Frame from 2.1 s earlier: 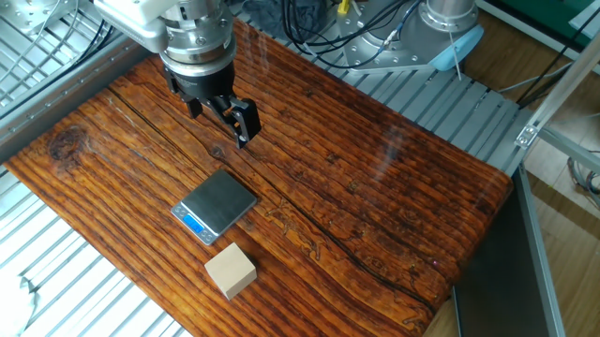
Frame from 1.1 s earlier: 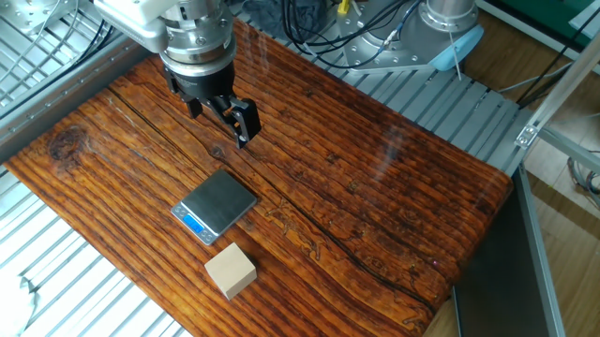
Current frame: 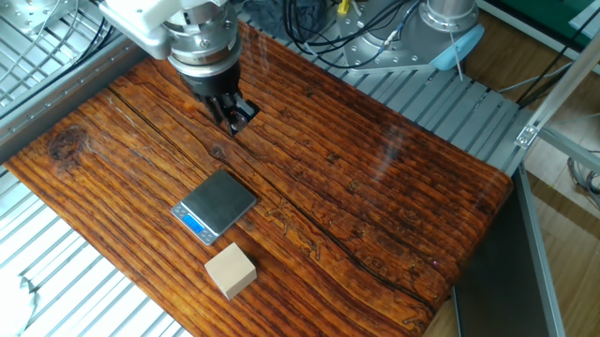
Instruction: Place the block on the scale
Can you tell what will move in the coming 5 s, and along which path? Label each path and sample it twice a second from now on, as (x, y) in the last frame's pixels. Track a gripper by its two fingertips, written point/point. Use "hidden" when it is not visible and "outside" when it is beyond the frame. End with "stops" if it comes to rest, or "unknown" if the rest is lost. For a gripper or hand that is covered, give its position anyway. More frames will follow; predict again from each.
gripper: (229, 122)/(228, 122) (231, 121)/(230, 121) (228, 127)/(228, 126) (225, 135)/(225, 134) (225, 156)/(225, 156) (231, 176)/(230, 176) (233, 183)/(233, 182) (236, 177)/(236, 177) (241, 169)/(241, 169) (250, 176)/(250, 176) (251, 194)/(251, 194)

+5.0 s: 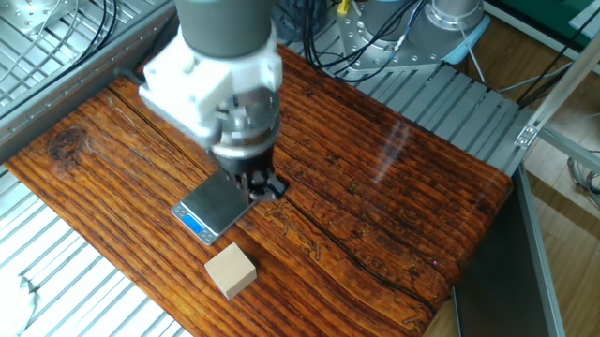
gripper: (251, 193)/(251, 193) (255, 226)/(248, 219) (253, 262)/(229, 230) (246, 268)/(222, 233) (237, 272)/(211, 232) (232, 275)/(207, 236) (226, 279)/(202, 245) (223, 280)/(199, 248) (227, 277)/(203, 245) (237, 270)/(211, 240) (239, 282)/(209, 249)

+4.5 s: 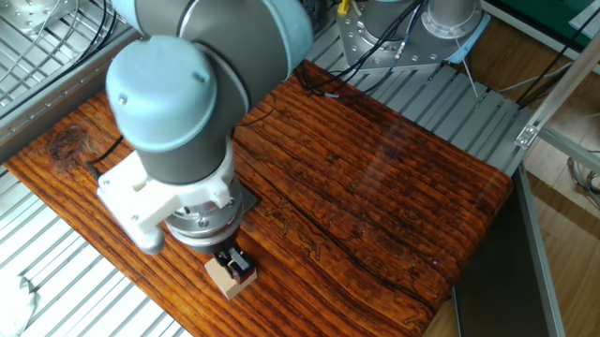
gripper: (236, 270)/(210, 240) (240, 280)/(210, 247) (232, 288)/(204, 255) (228, 292)/(199, 260) (225, 289)/(198, 260) (222, 286)/(196, 259) (228, 294)/(202, 264) (233, 293)/(206, 260) (234, 289)/(210, 257) (242, 283)/(220, 254) (234, 270)/(229, 264)

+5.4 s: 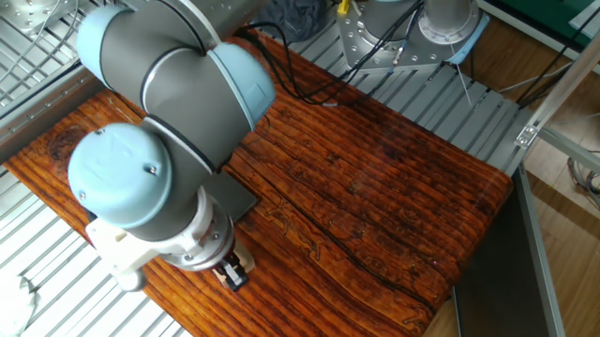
light wooden block: (230, 262) (224, 246) (226, 235) (222, 231) (219, 228) (215, 229) (211, 235) (212, 229) (214, 224) (211, 217) (210, 209)
gripper: (230, 259)/(230, 259) (224, 245)/(224, 244) (226, 231)/(225, 231) (223, 229)/(222, 229) (219, 225)/(219, 225) (217, 225)/(216, 225) (207, 238)/(207, 237) (203, 239)/(203, 239) (214, 223)/(214, 222) (214, 209)/(214, 209) (214, 201)/(214, 200)

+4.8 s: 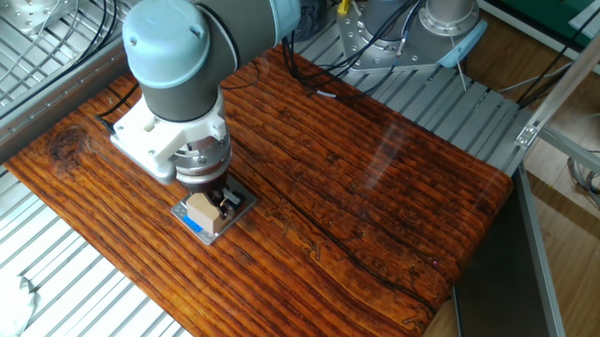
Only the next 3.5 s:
gripper: (213, 204)/(212, 204) (221, 201)/(208, 192) (233, 201)/(201, 181) (238, 203)/(200, 181) (234, 206)/(197, 184) (230, 203)/(193, 181) (210, 193)/(209, 192) (209, 197)/(209, 196)

